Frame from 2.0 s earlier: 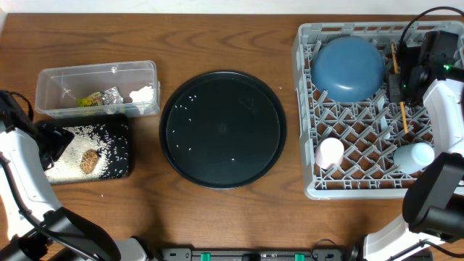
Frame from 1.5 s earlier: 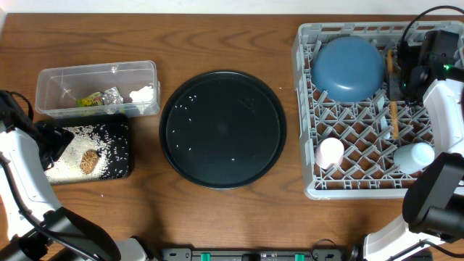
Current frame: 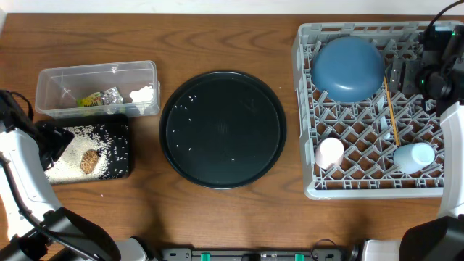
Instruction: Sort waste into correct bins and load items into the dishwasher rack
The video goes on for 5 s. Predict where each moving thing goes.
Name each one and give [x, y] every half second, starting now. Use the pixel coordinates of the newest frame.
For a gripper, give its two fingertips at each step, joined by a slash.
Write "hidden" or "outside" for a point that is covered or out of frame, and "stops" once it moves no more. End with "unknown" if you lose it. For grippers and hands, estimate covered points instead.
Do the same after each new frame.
robot's right gripper: [391, 71]/[435, 72] [392, 74]/[437, 75] [422, 79]/outside [426, 162]/outside outside [396, 249]/outside [371, 169]/[431, 162] [351, 140]/[399, 135] [338, 144]/[379, 141] [334, 149]/[374, 147] [334, 149]/[374, 147]

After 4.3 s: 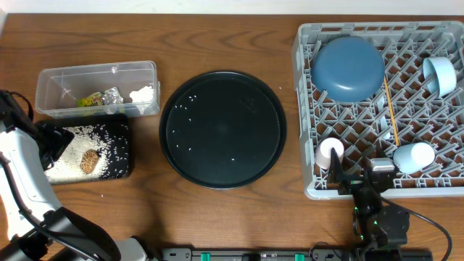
robot's left gripper: [38, 181]/[62, 147] [38, 180]/[62, 147] [38, 181]/[62, 147] [36, 180]/[59, 145] [52, 152]/[87, 119] [63, 171]/[107, 149] [83, 196]/[123, 177] [103, 163]/[136, 148] [110, 147]/[141, 136] [123, 153]/[153, 143] [127, 148]/[166, 148]

